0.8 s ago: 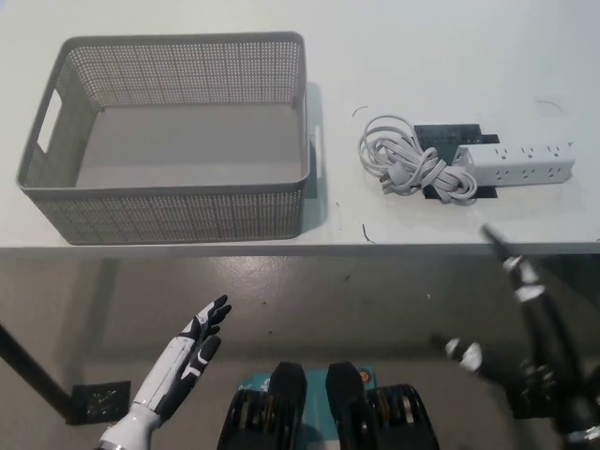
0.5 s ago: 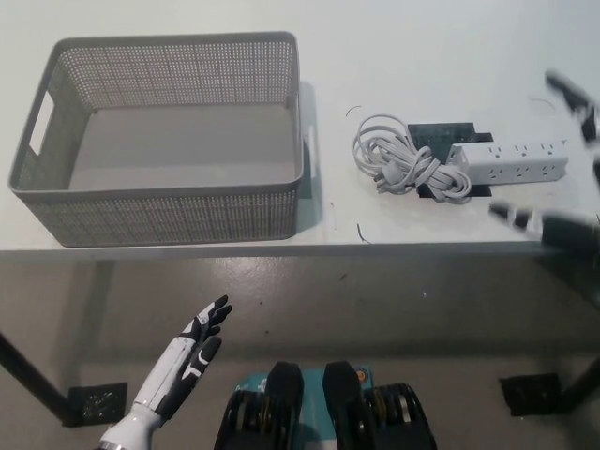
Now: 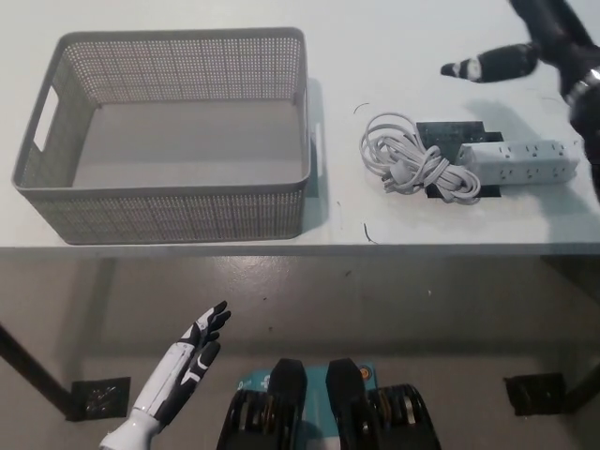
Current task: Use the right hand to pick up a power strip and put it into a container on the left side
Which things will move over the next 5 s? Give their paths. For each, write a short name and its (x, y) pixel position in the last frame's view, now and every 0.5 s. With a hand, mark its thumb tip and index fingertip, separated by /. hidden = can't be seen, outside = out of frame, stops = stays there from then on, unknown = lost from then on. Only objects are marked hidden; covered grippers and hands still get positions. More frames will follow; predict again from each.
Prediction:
white power strip with bundled cord: (469, 163) (469, 163) (469, 163) (469, 163) (469, 163) (469, 163) (468, 165) (468, 166) (473, 161) (473, 146) (471, 119)
right robot hand: (442, 69)/(473, 0) (422, 113)/(423, 41) (418, 108)/(397, 36) (434, 112)/(411, 39) (443, 183)/(423, 115) (442, 213)/(424, 149) (435, 212)/(420, 154) (431, 209)/(419, 155) (430, 205)/(422, 151) (425, 189)/(422, 134) (416, 160)/(420, 105)

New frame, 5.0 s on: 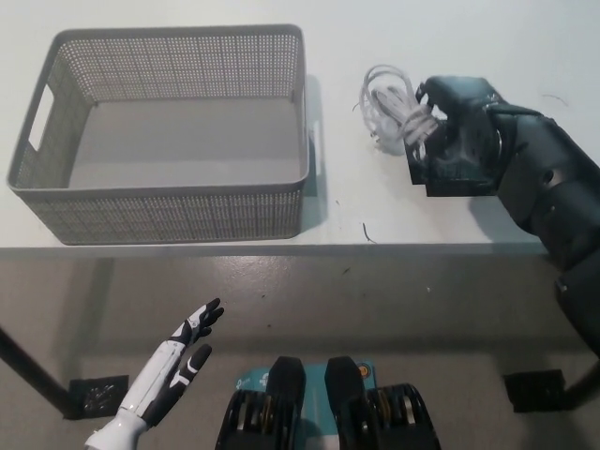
white power strip with bundled cord: (471, 119) (453, 43) (433, 9) (345, 31) (258, 49) (194, 109) (185, 153) (192, 161) stops
left robot hand: (209, 346)/(219, 299) (209, 346)/(219, 300) (208, 348)/(218, 302) (210, 349)/(220, 303) (214, 351)/(225, 304) (222, 353)/(232, 306) (235, 353)/(247, 305) (245, 353)/(257, 304) (244, 356)/(256, 309) (243, 359)/(255, 316) (242, 360)/(253, 318)
right robot hand: (416, 160)/(420, 105) (391, 80)/(406, 26) (366, 39)/(382, 0) (278, 62)/(291, 12) (198, 80)/(206, 21) (123, 76)/(112, 10) outside outside outside (379, 124)/(406, 68) (379, 338)/(396, 221)

